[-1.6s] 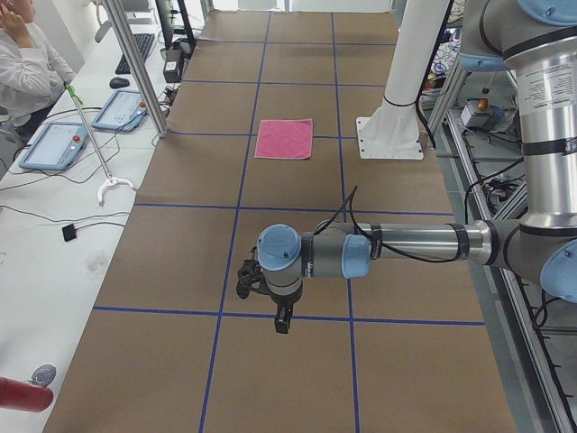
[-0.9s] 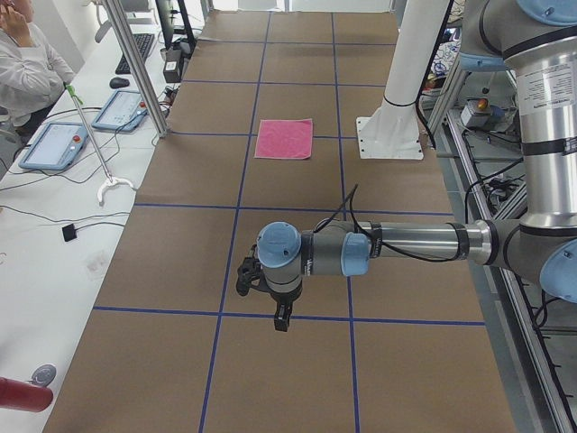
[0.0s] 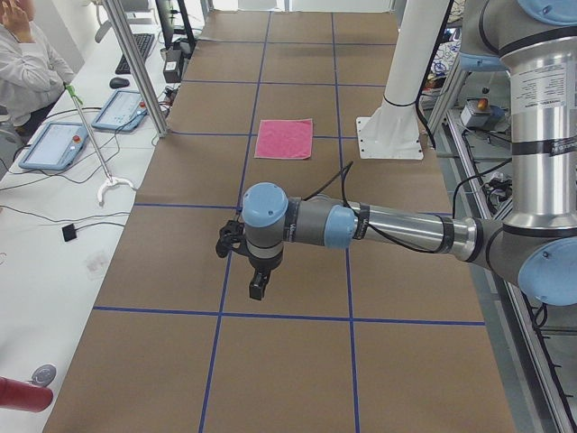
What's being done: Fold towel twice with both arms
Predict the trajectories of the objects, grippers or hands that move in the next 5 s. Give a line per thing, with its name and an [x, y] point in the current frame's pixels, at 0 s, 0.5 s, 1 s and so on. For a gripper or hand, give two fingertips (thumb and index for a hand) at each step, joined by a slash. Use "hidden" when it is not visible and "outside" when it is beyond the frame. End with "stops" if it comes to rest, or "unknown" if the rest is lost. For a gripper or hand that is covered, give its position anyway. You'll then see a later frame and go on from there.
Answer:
human hand on the left: [11, 12]/[5, 3] [49, 36]/[48, 28] [86, 61]/[90, 54] [118, 82]/[127, 76] stops
human hand on the right: outside outside outside [78, 72]/[87, 70] [119, 50]/[127, 48] [140, 40]/[150, 37] [140, 41]/[150, 40] [139, 43]/[149, 42] stops
robot's left gripper: [259, 295]/[271, 264] [215, 250]/[233, 224] [217, 216]/[234, 193] [243, 188]/[253, 166] [270, 171]/[272, 149] [287, 154]/[286, 133] [302, 147]/[297, 127] [305, 149]/[300, 129] stops
robot's right gripper: outside outside [288, 2]/outside [284, 15]/[285, 11] [285, 32]/[289, 29] [285, 57]/[294, 57] [288, 77]/[299, 79] [291, 98]/[303, 99] [296, 111]/[305, 111] [304, 117]/[313, 117] [309, 120]/[317, 119]

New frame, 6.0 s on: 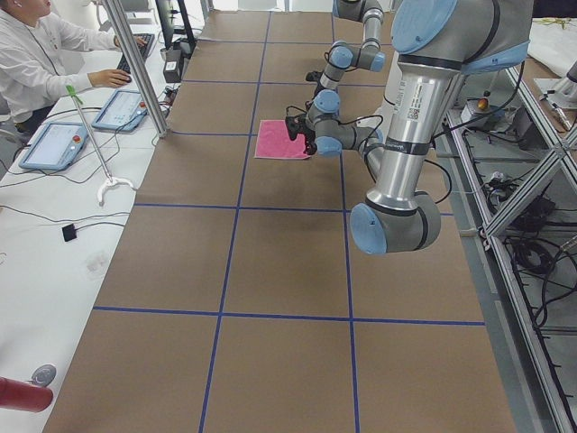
robot's left gripper: [305, 152]/[299, 133] [306, 154]/[301, 136] [309, 157]/[305, 141] [308, 156]/[305, 145] [307, 157]/[305, 149] [307, 159]/[305, 151] [307, 158]/[305, 153] stops

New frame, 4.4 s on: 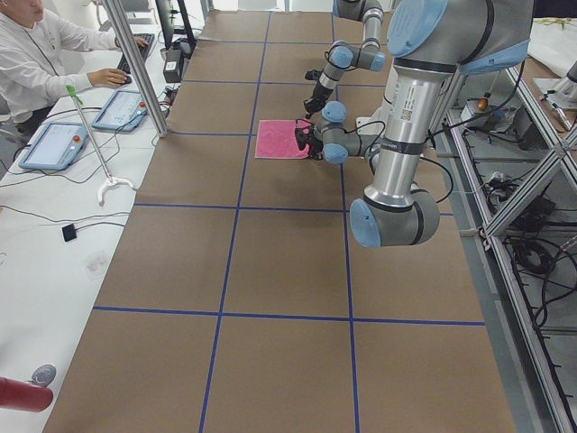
robot's left gripper: [310, 157]/[309, 154] [309, 154]/[309, 154] [311, 143]/[311, 143] [314, 139]/[314, 139] [308, 137]/[308, 137] [294, 136]/[294, 136] [285, 140]/[285, 140] [281, 140]/[281, 140] [280, 144]/[280, 143] [278, 145]/[278, 145] [275, 152]/[271, 136]
robot's right gripper: [307, 118]/[307, 118] [307, 118]/[307, 118] [313, 112]/[313, 112] [318, 107]/[318, 107] [306, 106]/[306, 106] [297, 106]/[297, 106] [292, 106]/[292, 106] [288, 107]/[288, 107] [285, 107]/[285, 107] [279, 105]/[282, 106] [271, 101]/[284, 101]

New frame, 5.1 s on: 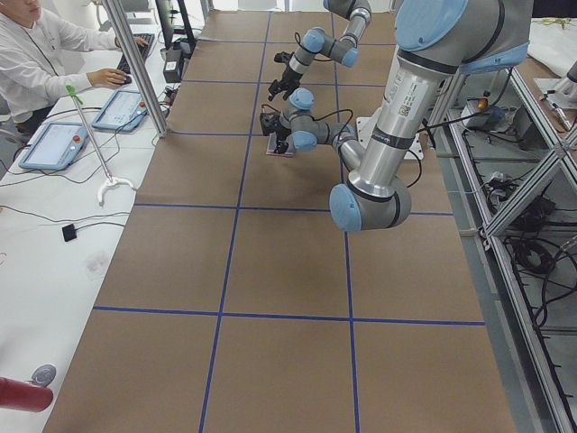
robot's left gripper: [276, 152]/[272, 134] [284, 152]/[281, 134] [289, 154]/[284, 135] [294, 156]/[289, 137] [295, 158]/[289, 141] [294, 157]/[288, 142] [293, 156]/[288, 143] [292, 154]/[289, 146] stops
robot's right gripper: [270, 100]/[283, 99] [259, 86]/[271, 81] [252, 60]/[258, 51] [253, 39]/[254, 29] [255, 34]/[255, 25] stops

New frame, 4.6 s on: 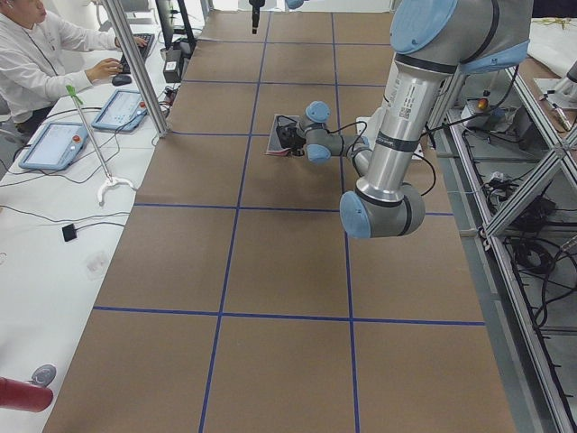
pink and grey towel: [283, 134] [283, 134] [283, 134] [283, 134] [283, 134] [281, 139] [278, 145] [275, 151] [275, 152] [275, 149] [276, 147]
human hand on the right: [137, 46]/[146, 43] [137, 46]/[146, 43] [137, 46]/[146, 43] [137, 46]/[146, 43] [137, 46]/[146, 43] [118, 38]/[123, 34] [92, 27]/[92, 22] [65, 16]/[61, 10] [54, 11]/[49, 5] stops
robot's left gripper: [290, 153]/[288, 147] [289, 153]/[287, 148] [289, 153]/[288, 148] [290, 152]/[289, 149] [290, 152]/[289, 149] [289, 152]/[289, 151] [284, 154]/[284, 153] [275, 157]/[275, 157] [280, 149]/[280, 149] [281, 133]/[281, 133] [281, 129]/[280, 129]

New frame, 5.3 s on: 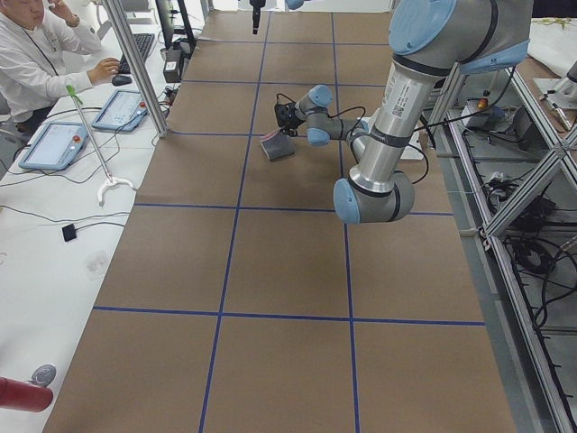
human hand on the left: [113, 67]/[120, 62] [112, 66]/[118, 61] [95, 71]/[102, 68] [76, 76]/[83, 75] [65, 81]/[71, 82] [58, 84]/[65, 88] [52, 88]/[59, 95] [50, 90]/[58, 97] [47, 92]/[56, 100] [47, 95]/[56, 102] [48, 98]/[57, 104]
human hand on the right: [50, 9]/[48, 2] [84, 49]/[89, 53] outside outside outside outside [48, 87]/[55, 93] [45, 87]/[52, 93] [41, 87]/[49, 94] [42, 90]/[50, 97] [44, 94]/[52, 100]
robot's left gripper: [281, 130]/[281, 128] [288, 135]/[285, 117] [283, 146]/[286, 129] [259, 176]/[269, 159] [238, 223]/[253, 203] [239, 288]/[255, 261] [251, 312]/[264, 281] [258, 317]/[270, 285] [259, 317]/[271, 285] stops
robot's right gripper: [256, 34]/[256, 25] [256, 34]/[256, 25] [262, 25]/[261, 15] [280, 13]/[279, 4] [297, 7]/outside [303, 7]/outside stops

